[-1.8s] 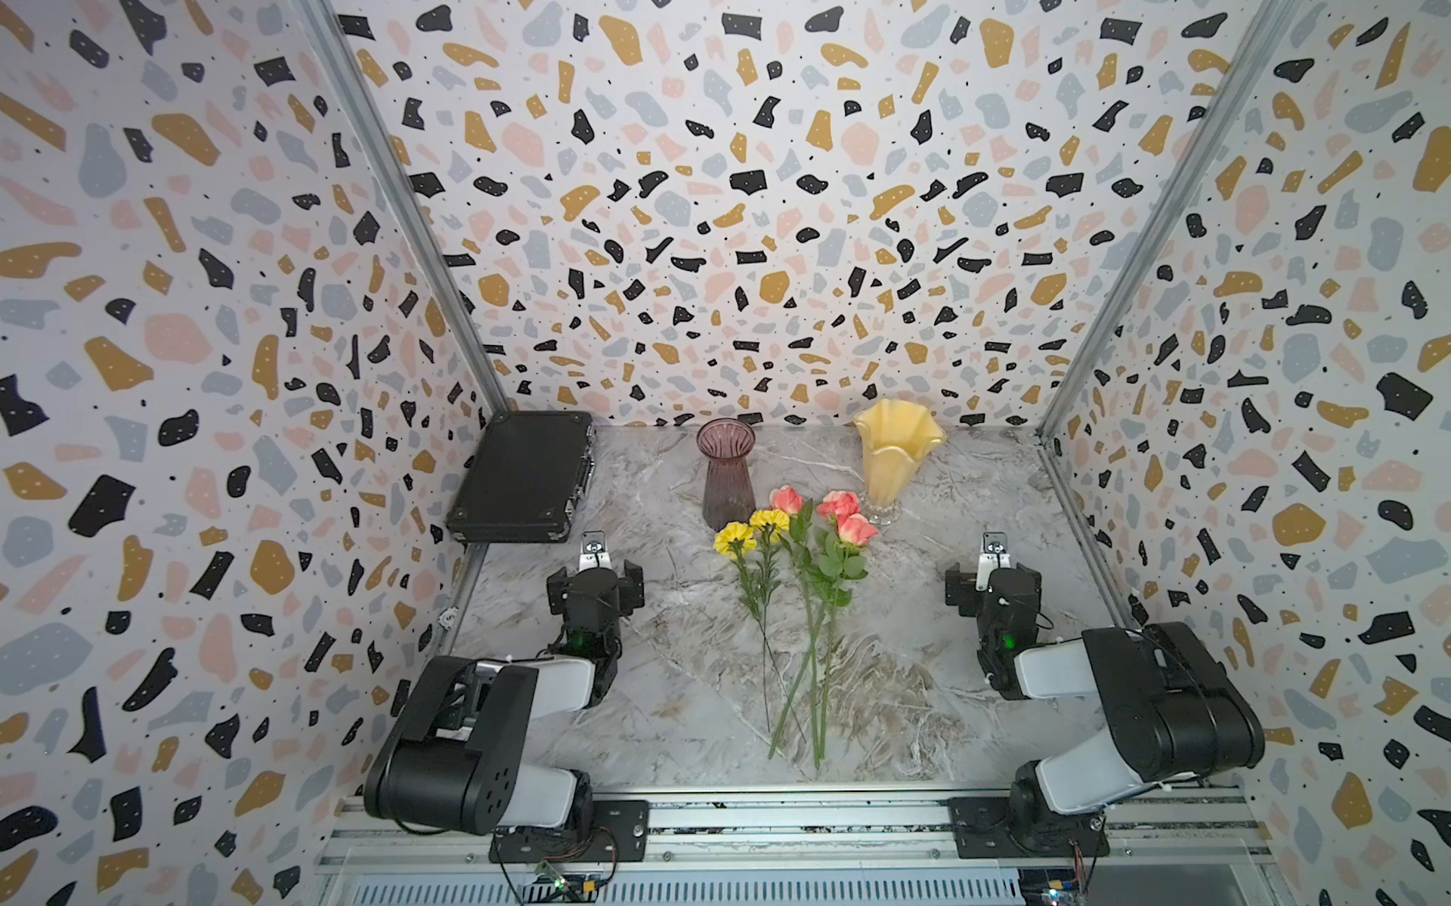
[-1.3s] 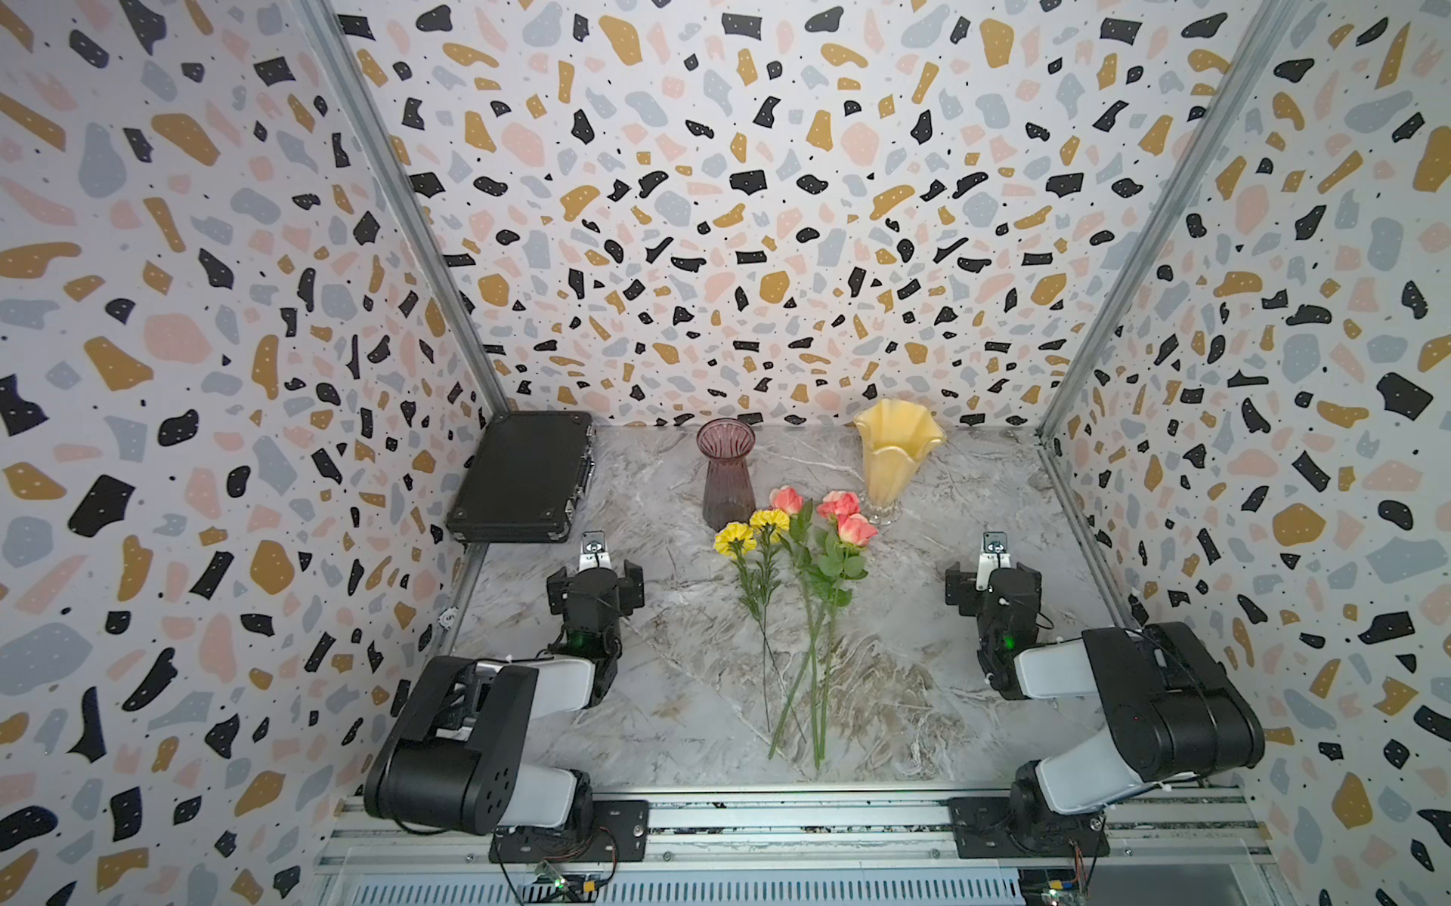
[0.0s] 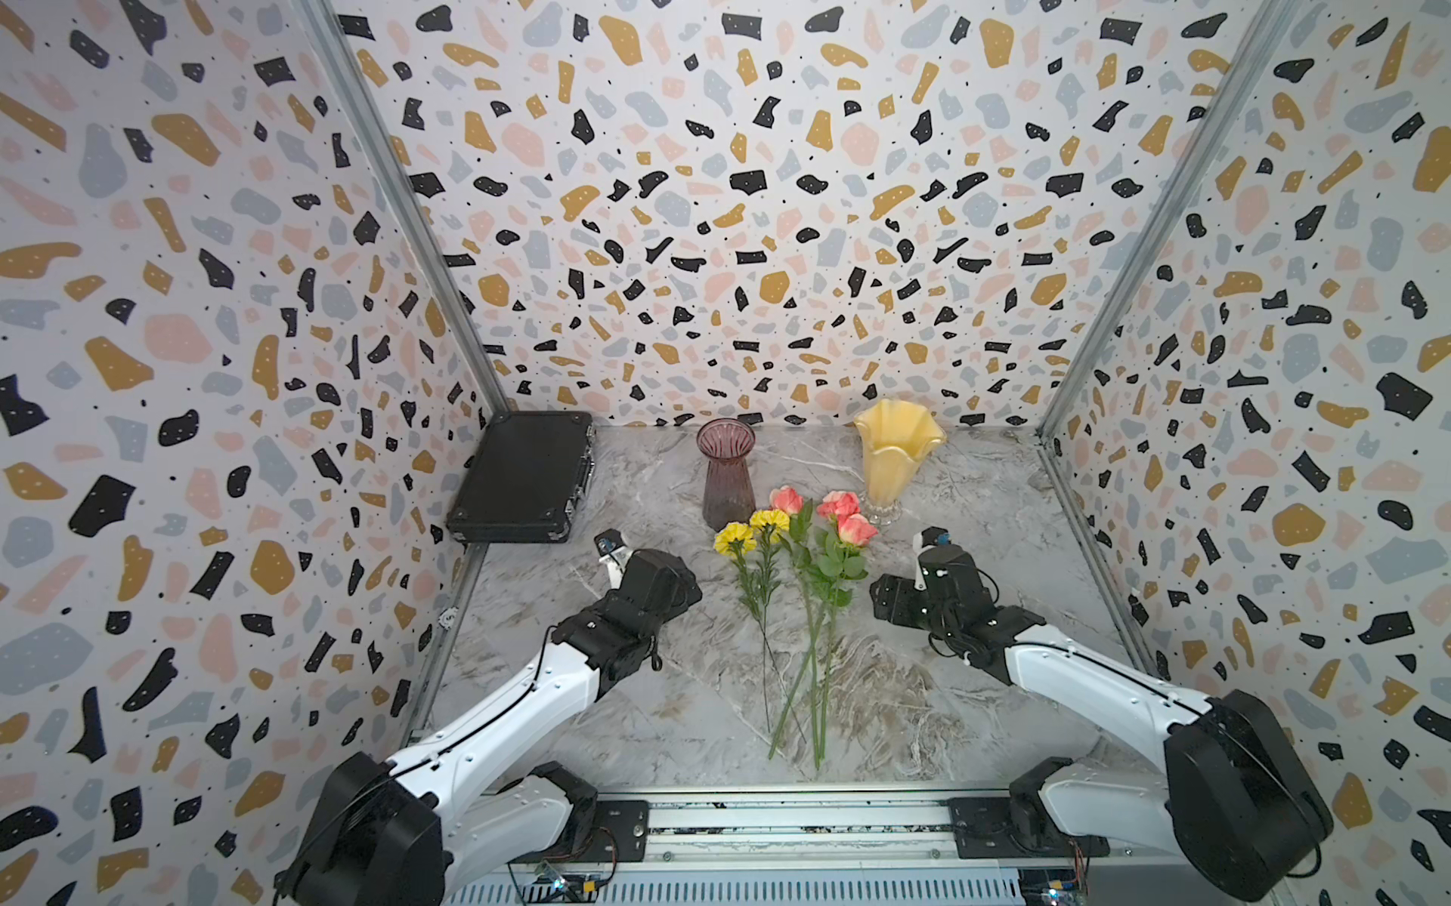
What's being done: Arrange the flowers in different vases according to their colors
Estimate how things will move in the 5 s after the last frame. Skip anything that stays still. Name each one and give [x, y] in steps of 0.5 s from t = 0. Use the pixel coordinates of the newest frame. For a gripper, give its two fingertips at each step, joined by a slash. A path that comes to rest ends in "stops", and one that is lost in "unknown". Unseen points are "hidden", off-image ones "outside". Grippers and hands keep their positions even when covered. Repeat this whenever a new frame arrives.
pink rose: [837, 612] [837, 612] [837, 612] [838, 612] [839, 614] [844, 611] [852, 595] [865, 519] [920, 377] [953, 310] [909, 344]
robot's left gripper: [631, 596]/[681, 567] [622, 630]/[660, 589] [655, 612]/[696, 577] [659, 616]/[702, 582] [663, 617]/[706, 585] [663, 614]/[706, 581] [673, 606]/[714, 577] [702, 605]/[751, 591] [700, 597]/[751, 585] stops
robot's right gripper: [871, 589]/[911, 597] [847, 611]/[877, 615] [829, 623]/[852, 625] [828, 628]/[844, 629] [833, 629]/[846, 630] [838, 623]/[840, 623] [853, 595]/[854, 595] [859, 569]/[861, 569] [914, 401]/[916, 401] [944, 318]/[946, 318] [904, 364]/[906, 364]

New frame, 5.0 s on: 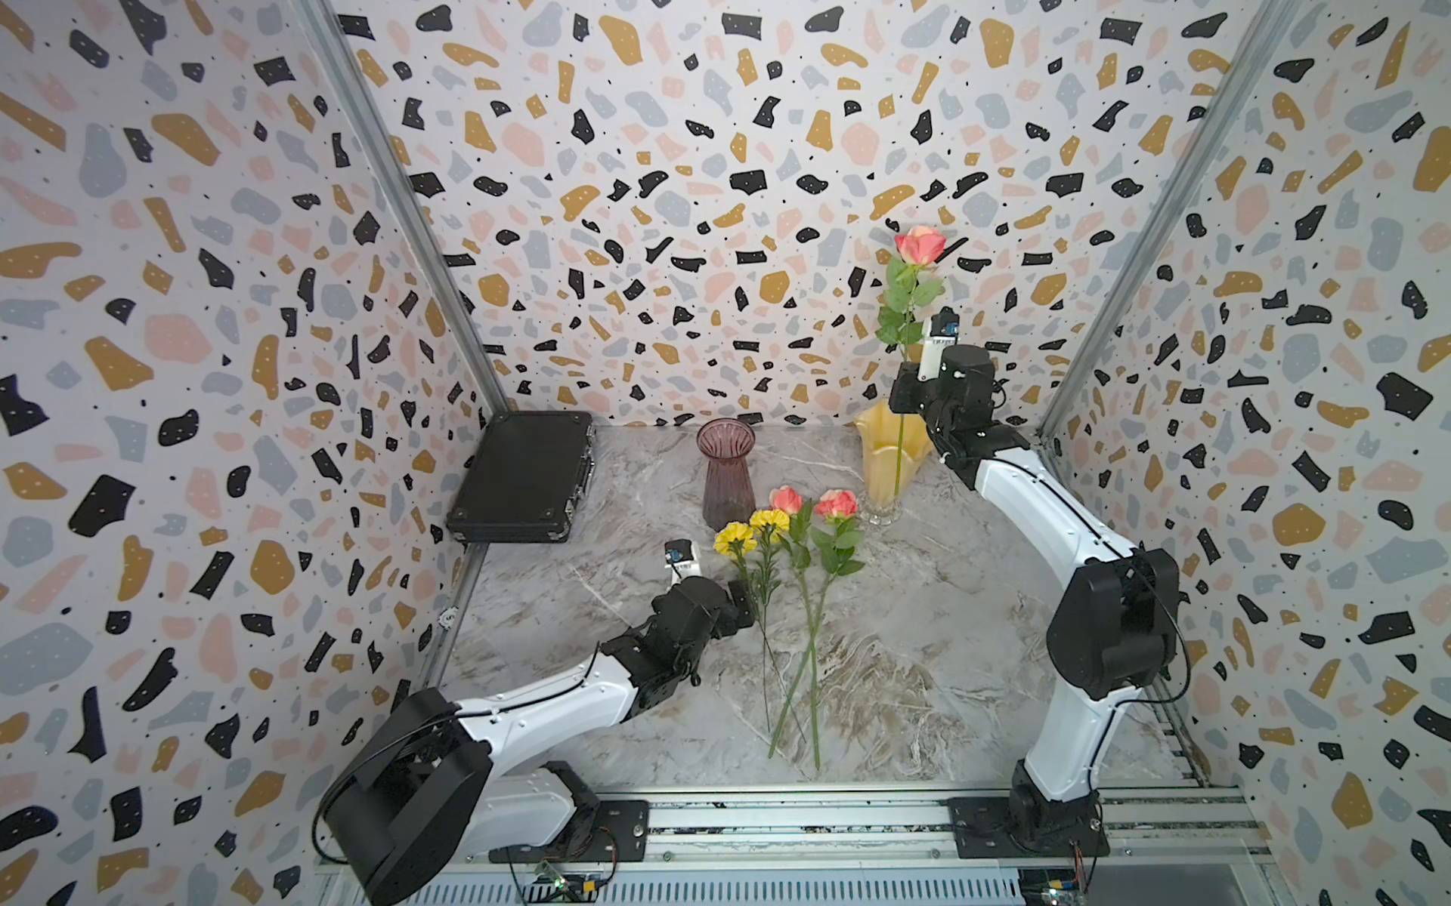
pink rose: [909, 344] [926, 303] [950, 262] [930, 305] [896, 347] [862, 390] [855, 393] stops
pink rose: [819, 607] [819, 607] [819, 607] [819, 607] [819, 607] [819, 607] [819, 607] [819, 607] [821, 607] [828, 580] [862, 552]
robot's left gripper: [695, 591]/[748, 581] [695, 591]/[747, 581] [696, 591]/[748, 581] [698, 590]/[749, 580] [679, 588]/[732, 576] [654, 587]/[709, 569] [735, 598]/[784, 599] stops
robot's right gripper: [904, 364]/[906, 364] [913, 335]/[914, 335] [948, 280]/[950, 280] [914, 355]/[916, 355] [867, 383]/[907, 383] [902, 476]/[961, 486] [842, 603]/[884, 608] [817, 597]/[843, 602] [823, 596]/[830, 598] [825, 577]/[826, 577] [859, 541]/[861, 541]

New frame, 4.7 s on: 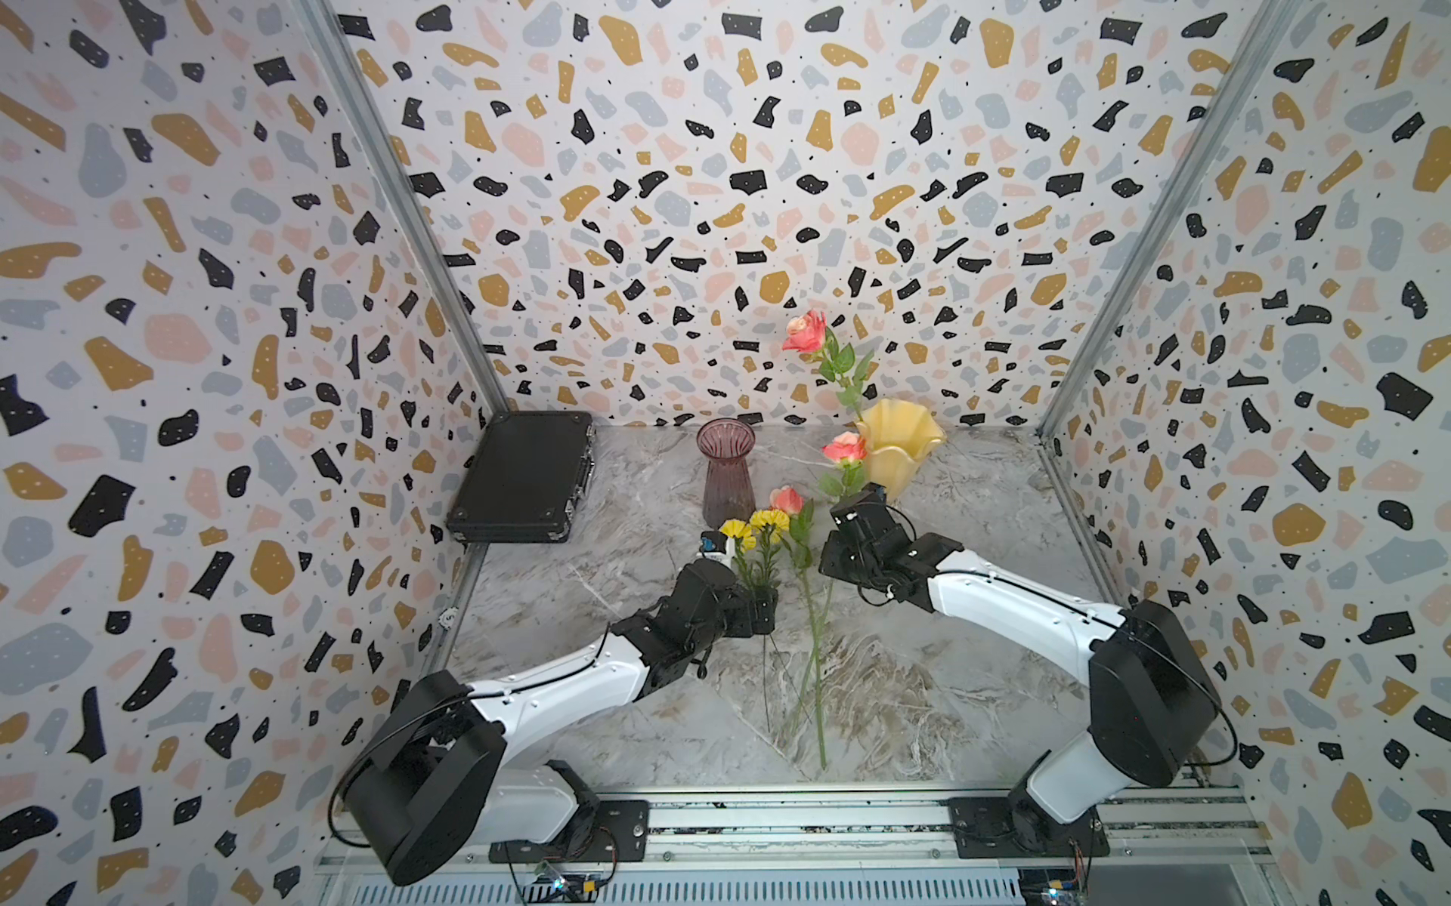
pink rose: [832, 562] [882, 546] [910, 508] [969, 329] [950, 276] [901, 345] [883, 352] stops
robot's left gripper: [727, 592]/[778, 592] [735, 594]/[786, 595] [756, 591]/[807, 596] [753, 589]/[804, 592] [755, 592]/[806, 594] [757, 595]/[807, 597] [719, 586]/[772, 571] [646, 603]/[698, 572] [675, 594]/[727, 570] stops
robot's right gripper: [832, 556]/[834, 556] [881, 555]/[883, 555] [903, 543]/[905, 543] [981, 326]/[984, 327] [931, 289]/[934, 289] [893, 343]/[911, 344] [914, 373]/[952, 379] [819, 581]/[870, 571] [801, 597]/[837, 588] [802, 600]/[811, 597] [809, 597]/[810, 597]

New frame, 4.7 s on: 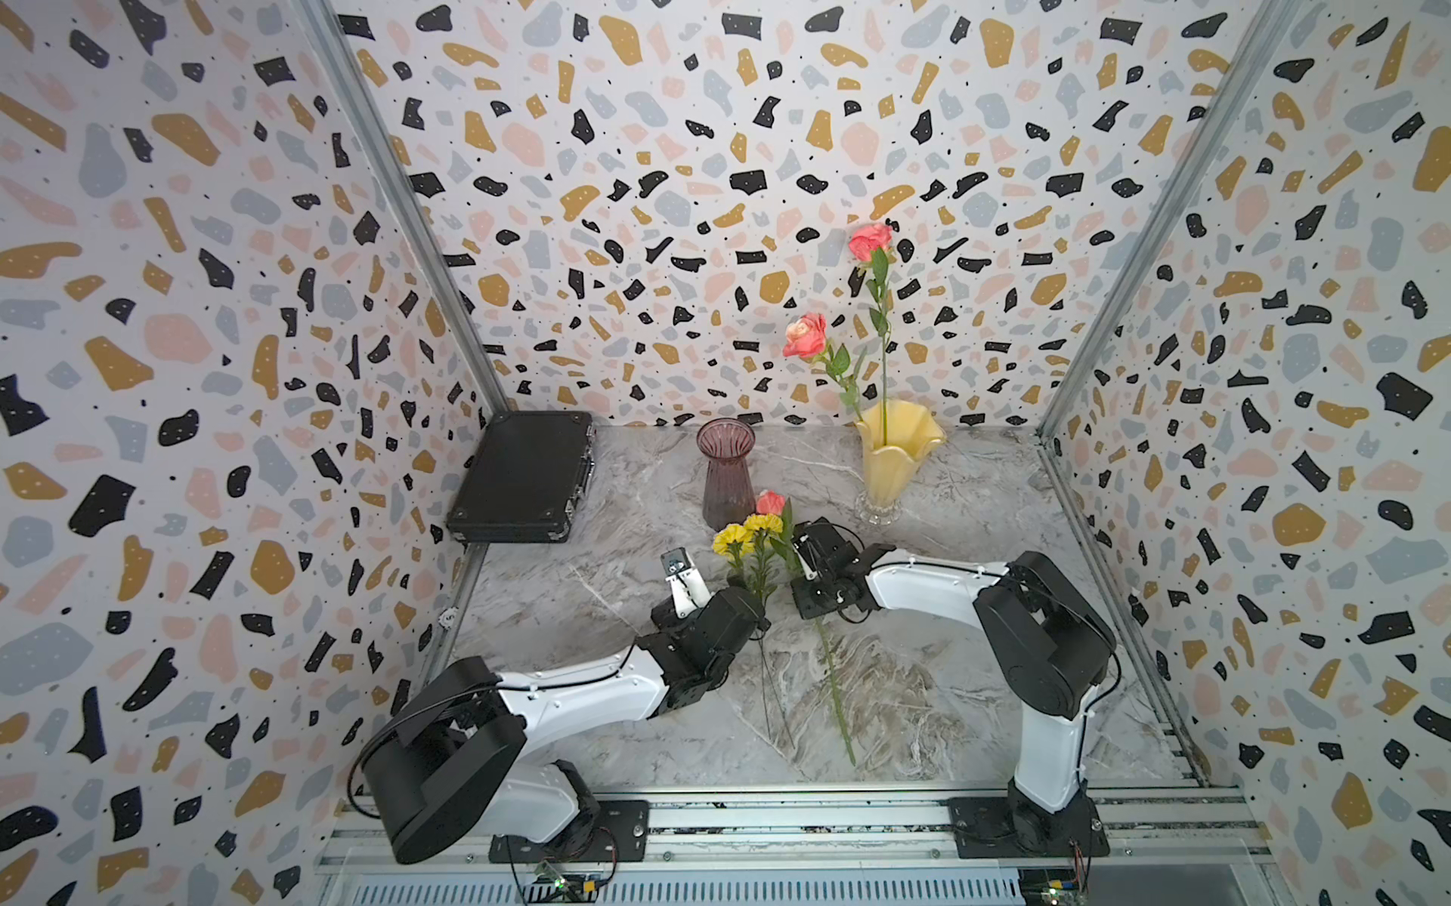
pink rose: [807, 614] [816, 611] [826, 604] [843, 575] [863, 549] [886, 532] [914, 453] [938, 367] [952, 308] [961, 274] [951, 328]
robot's left gripper: [683, 596]/[735, 573] [684, 598]/[737, 576] [716, 589]/[771, 584] [751, 589]/[803, 593] [749, 594]/[801, 595] [734, 598]/[786, 586] [704, 597]/[755, 575] [644, 622]/[687, 580] stops
robot's right gripper: [806, 598]/[812, 597] [816, 599]/[818, 599] [828, 593]/[829, 593] [836, 582]/[838, 581] [866, 560]/[868, 560] [891, 548]/[893, 548] [912, 495]/[914, 495] [948, 384]/[951, 384] [987, 278]/[989, 278] [953, 319]/[955, 319] [948, 356]/[951, 357]

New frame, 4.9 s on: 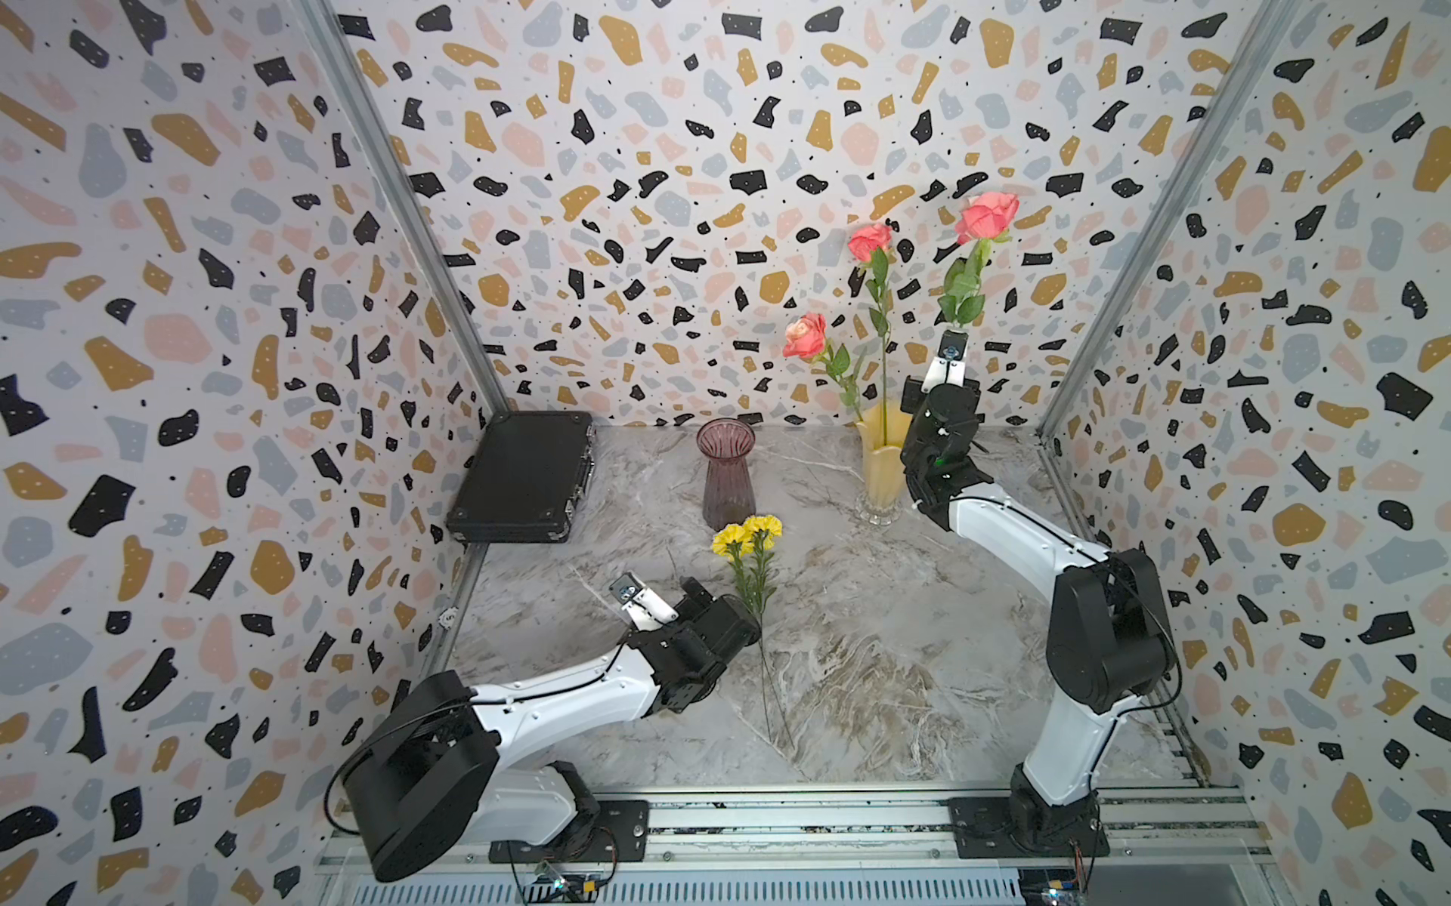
yellow carnation: [753, 621] [753, 621] [753, 621] [753, 621] [753, 621] [753, 621] [753, 621] [751, 622] [747, 623] [756, 610] [782, 578]
robot's left gripper: [642, 623]/[686, 582] [641, 622]/[685, 581] [656, 606]/[706, 574] [690, 583]/[748, 573] [677, 590]/[731, 573] [628, 611]/[672, 578] [637, 616]/[681, 584] [639, 616]/[683, 584] [646, 614]/[690, 582] [646, 613]/[689, 581] [631, 620]/[671, 580]
robot's right gripper: [949, 355]/[951, 356] [946, 359]/[968, 363] [895, 399]/[928, 401] [839, 588]/[872, 580] [803, 607]/[825, 604] [758, 634]/[777, 624] [751, 664]/[769, 651] [757, 660]/[766, 653] [760, 657]/[763, 655] [770, 644]/[771, 643] [797, 617]/[799, 616]

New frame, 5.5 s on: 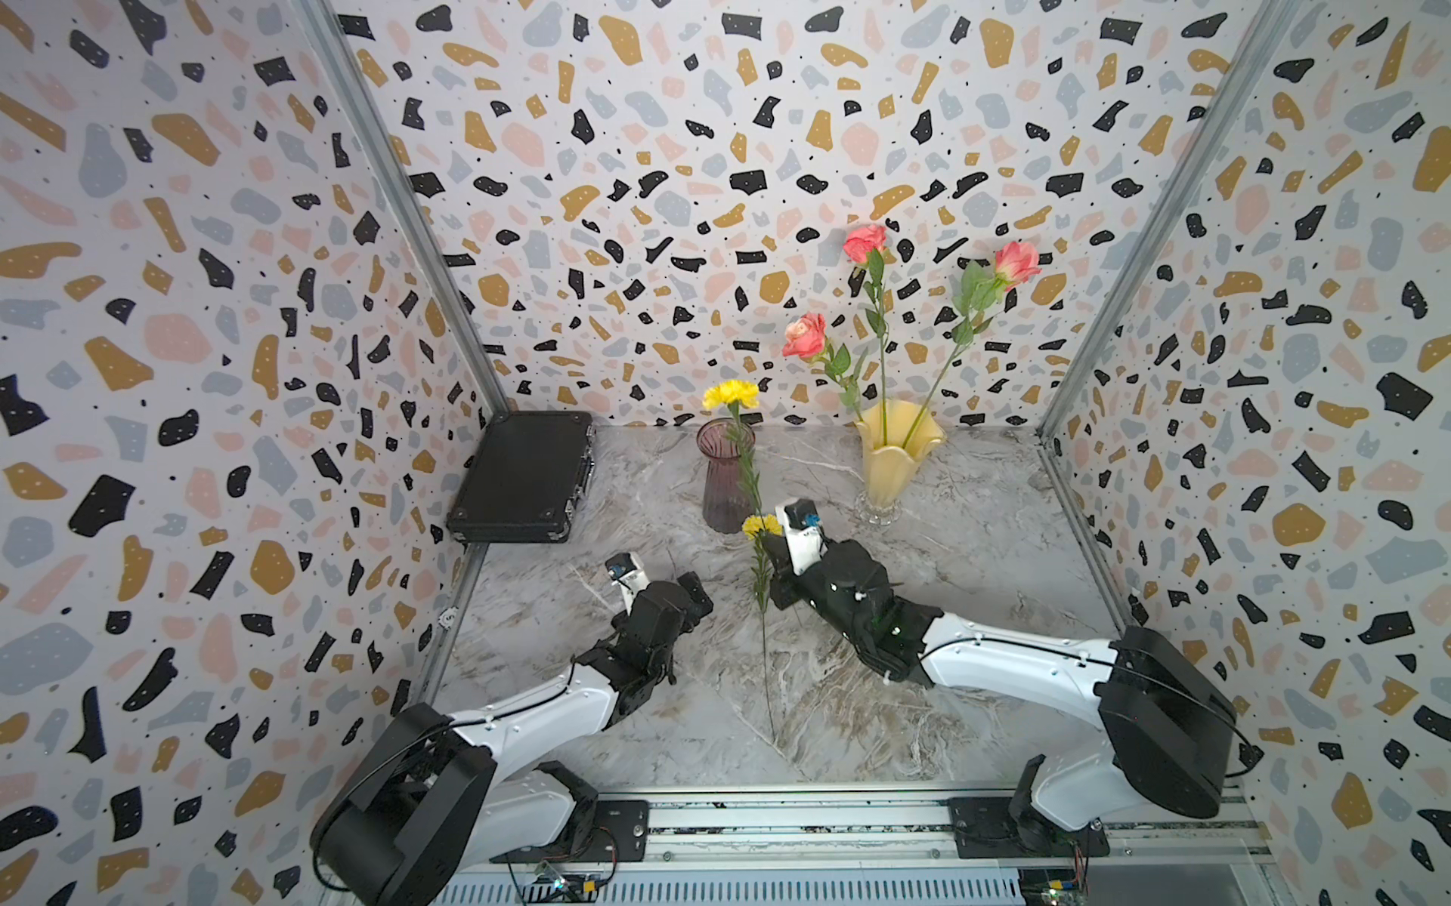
yellow carnation: [753, 498] [712, 299] [714, 328] [716, 357] [728, 430] [744, 417] [734, 437] [740, 444] [745, 452] stops
robot's left gripper: [651, 600]/[696, 573] [676, 591]/[722, 573] [682, 591]/[727, 573] [685, 596]/[730, 577] [684, 596]/[729, 576] [665, 592]/[711, 565] [655, 590]/[700, 562] [619, 620]/[657, 576] [608, 633]/[642, 585] [613, 631]/[648, 584] [626, 622]/[664, 579]
robot's right gripper: [763, 540]/[764, 539] [714, 360]/[715, 360] [724, 368]/[725, 367] [720, 401]/[721, 401] [705, 390]/[731, 379] [730, 365]/[773, 347] [735, 424]/[778, 401] [785, 472]/[828, 454] [789, 633]/[825, 613] [763, 634]/[791, 618] [754, 639]/[774, 627]

